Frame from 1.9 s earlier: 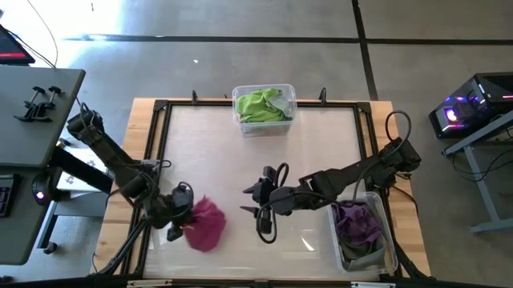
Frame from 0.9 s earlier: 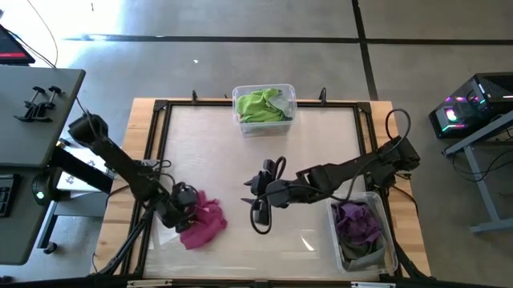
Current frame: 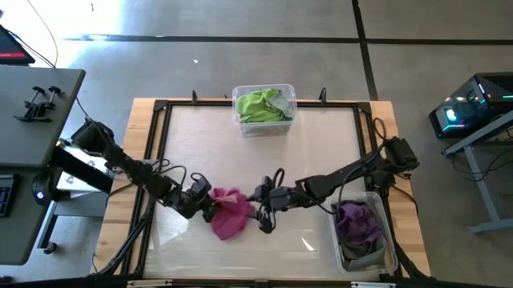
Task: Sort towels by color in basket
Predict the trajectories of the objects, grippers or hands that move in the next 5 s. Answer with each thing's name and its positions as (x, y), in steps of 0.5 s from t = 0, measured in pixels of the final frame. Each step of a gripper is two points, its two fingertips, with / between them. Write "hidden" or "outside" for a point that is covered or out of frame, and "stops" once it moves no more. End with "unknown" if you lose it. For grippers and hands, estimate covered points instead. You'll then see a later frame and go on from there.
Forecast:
magenta towel: (230, 213) (232, 207) (247, 209) (262, 210) (318, 221) (352, 228) (354, 226) stops
robot's left gripper: (221, 204)/(222, 204) (227, 195)/(229, 199) (221, 202)/(224, 207) (220, 189)/(223, 195) (226, 178)/(228, 185) (227, 174)/(229, 182) (227, 173)/(230, 181) stops
robot's right gripper: (244, 213)/(245, 200) (230, 213)/(230, 197) (242, 211)/(242, 200) (259, 208)/(259, 206) (307, 218)/(308, 216) (357, 225)/(358, 223) (350, 224)/(351, 222) (348, 234)/(353, 226) (366, 234)/(370, 228) (351, 226)/(352, 226) (363, 234)/(369, 227)

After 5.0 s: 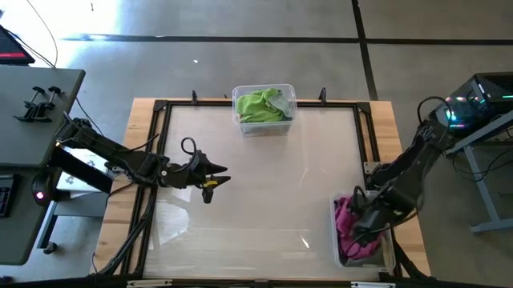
robot's left gripper: (228, 170)/(231, 177) (234, 175)/(234, 182) (236, 165)/(236, 172) (236, 142)/(238, 148) (231, 126)/(235, 131) (230, 122)/(235, 127) (230, 122)/(235, 127) (230, 124)/(235, 129) (234, 131)/(238, 137) (235, 132)/(238, 137) (230, 135)/(233, 141)
robot's right gripper: (363, 234)/(369, 227) (331, 203)/(336, 198) (330, 150)/(331, 149) (313, 158)/(313, 158) (333, 162)/(333, 162) (331, 175)/(331, 175) (326, 179)/(326, 179) stops

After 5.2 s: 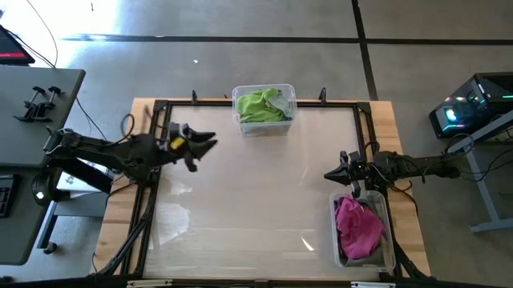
robot's left gripper: (218, 135)/(220, 141) (196, 132)/(196, 138) (194, 137)/(194, 143) (203, 155)/(203, 163) (203, 157)/(202, 164) stops

